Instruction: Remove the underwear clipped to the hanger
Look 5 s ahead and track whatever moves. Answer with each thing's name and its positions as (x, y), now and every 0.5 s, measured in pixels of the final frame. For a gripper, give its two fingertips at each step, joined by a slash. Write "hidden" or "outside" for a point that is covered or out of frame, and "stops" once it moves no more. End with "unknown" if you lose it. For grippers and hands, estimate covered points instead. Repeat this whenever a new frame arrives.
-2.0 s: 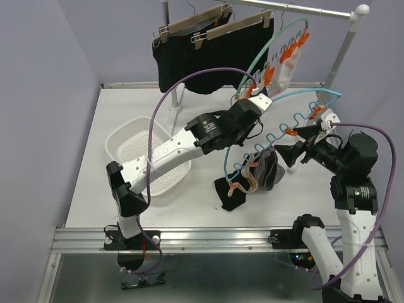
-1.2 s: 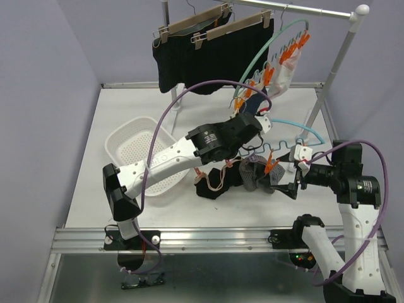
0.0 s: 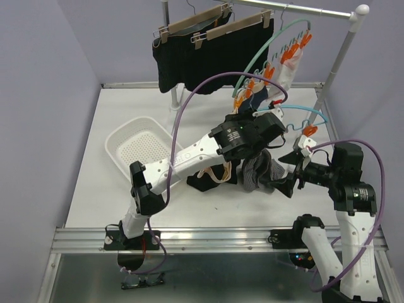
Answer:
blue clip hanger: (268, 131) (269, 128) (271, 125) (271, 122) (270, 120) (271, 118) (271, 117) (270, 117) (263, 121) (255, 127) (248, 136)
robot's left gripper: (228, 117)/(229, 118) (227, 116)/(227, 117) (229, 117)/(229, 118) (226, 113)/(227, 114) (226, 113)/(227, 114) (227, 113)/(228, 114) (227, 113)/(228, 114) (227, 113)/(228, 113) (218, 119)/(219, 120) (211, 122)/(212, 123) (204, 135)/(205, 135)
robot's right gripper: (267, 181)/(277, 160) (267, 158)/(280, 146) (268, 144)/(281, 137) (257, 146)/(270, 140) (252, 139)/(266, 134) (259, 132)/(264, 130) (260, 131)/(265, 129) (256, 132)/(271, 126) (262, 159)/(277, 141) (270, 196)/(273, 171) (274, 189)/(277, 161)

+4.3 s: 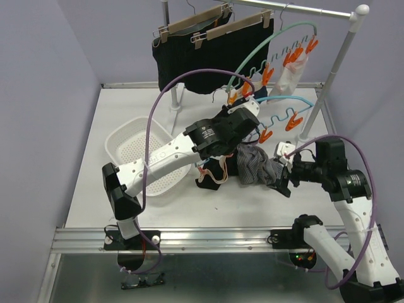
blue clip hanger: (258, 124) (250, 131) (247, 141) (251, 151) (254, 157) (256, 161) (260, 164) (267, 160) (275, 153) (283, 150) (292, 146)
black underwear with beige waistband: (217, 170) (216, 173) (214, 177) (216, 177) (216, 177) (217, 177) (218, 177) (220, 173) (223, 169) (230, 158) (237, 147)
robot's left gripper: (213, 121)/(214, 122) (206, 131)/(207, 132) (204, 137)/(205, 138) (211, 138)/(212, 139) (219, 137)/(219, 138) (225, 137)/(226, 138) (221, 128)/(229, 142) (212, 135)/(223, 153) (207, 157)/(222, 177) (234, 185)/(246, 202) (245, 180)/(261, 185)
robot's right gripper: (267, 185)/(273, 161) (272, 191)/(275, 164) (275, 160)/(280, 129) (264, 154)/(268, 130) (263, 164)/(265, 145) (269, 156)/(270, 153) (272, 162)/(273, 159) (273, 157)/(274, 155) (287, 152)/(289, 150) (308, 139)/(310, 137) (306, 145)/(308, 143)

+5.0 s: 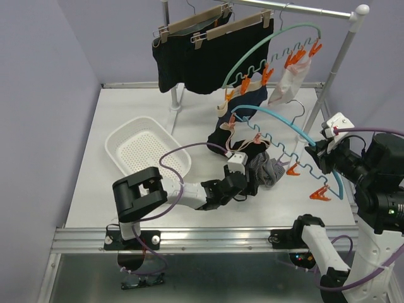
blue clip hanger: (292, 146) (291, 147) (291, 147) (290, 147) (290, 147) (290, 148) (292, 146) (293, 144) (290, 146) (281, 151) (271, 161)
grey striped underwear: (263, 169) (262, 169) (261, 169) (261, 169) (263, 169) (253, 181) (221, 190) (176, 152) (154, 138) (153, 159) (150, 158)
black underwear with beige waistband: (237, 146) (237, 147) (237, 149) (237, 149) (239, 148) (238, 150) (243, 153) (254, 147) (251, 149) (241, 155) (227, 168)
robot's left gripper: (244, 180)/(259, 183) (247, 179)/(247, 179) (239, 181)/(239, 181) (231, 182)/(243, 183) (244, 179)/(256, 176) (243, 178)/(243, 178) (213, 178)/(213, 178) (169, 137)/(169, 137) (147, 139)/(154, 136) (155, 133)/(173, 137) (180, 136)/(192, 154)
robot's right gripper: (306, 145)/(308, 143) (305, 147)/(308, 145) (304, 147)/(307, 146) (304, 147)/(306, 145) (304, 149)/(306, 147) (304, 149)/(306, 148) (307, 147)/(310, 146) (309, 146)/(311, 144) (305, 148)/(308, 147) (296, 153)/(298, 151) (287, 163)/(289, 160)

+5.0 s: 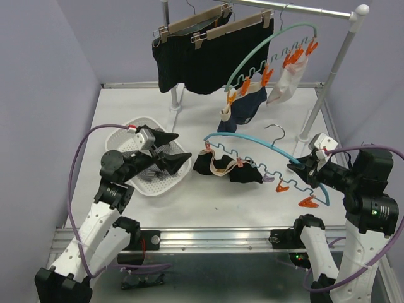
black underwear with beige waistband: (227, 168) (227, 170) (226, 171) (225, 172) (224, 175) (223, 184) (224, 187) (224, 187) (224, 188) (224, 188) (223, 193)
robot's left gripper: (179, 135)/(191, 153) (199, 143)/(209, 163) (196, 140)/(208, 158) (204, 145)/(213, 161) (209, 148)/(209, 150) (197, 137)/(211, 157) (194, 142)/(206, 163) (226, 169)/(234, 191) (232, 160)/(244, 178) (238, 157)/(248, 170) (244, 160)/(245, 161)

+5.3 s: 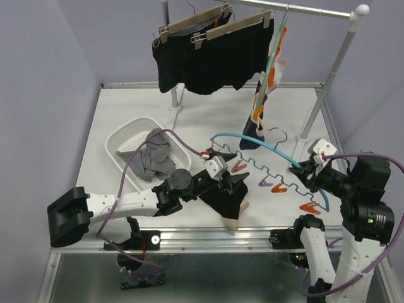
blue clip hanger: (274, 164) (283, 165) (291, 178) (301, 183) (316, 145) (330, 96) (335, 65) (333, 57) (331, 60) (328, 65) (324, 64)
robot's left gripper: (237, 155)/(249, 172) (215, 155)/(228, 176) (179, 149)/(198, 168) (179, 150)/(197, 169) (178, 151)/(196, 169) (182, 155)/(198, 174) stops
robot's right gripper: (289, 166)/(291, 164) (296, 167)/(298, 165) (301, 177)/(303, 175) (311, 182)/(313, 180) (327, 148)/(330, 147) (349, 90)/(352, 89) (352, 63)/(356, 62) (349, 58)/(353, 57) (347, 62)/(350, 61) (342, 68)/(359, 62) (342, 69)/(381, 57)

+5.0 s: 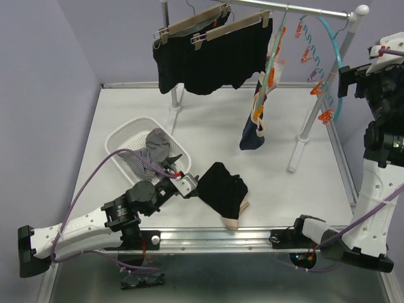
blue clip hanger: (324, 64) (324, 68) (322, 68) (317, 71) (316, 69) (314, 70) (317, 69) (318, 71) (321, 69) (324, 68) (324, 69)
black underwear with beige waistband: (223, 194) (223, 194) (223, 194) (223, 194) (228, 193) (220, 189) (206, 163) (163, 140) (150, 139) (152, 146) (153, 148)
robot's left gripper: (182, 155)/(198, 175) (190, 159)/(205, 179) (207, 166)/(224, 180) (229, 195)/(246, 200) (244, 200)/(254, 202) (234, 198)/(236, 198) (212, 161)/(214, 161) (146, 120)/(148, 120) (145, 134)/(147, 134) (134, 138)/(153, 132) (131, 137)/(153, 133)
robot's right gripper: (342, 69)/(381, 57) (312, 119)/(344, 103) (283, 159)/(304, 140) (274, 172)/(291, 156) (276, 172)/(295, 157) (277, 171)/(296, 157) (277, 171)/(297, 157) (278, 170)/(298, 156) (279, 170)/(299, 156) (279, 170)/(299, 156) (279, 169)/(297, 152)

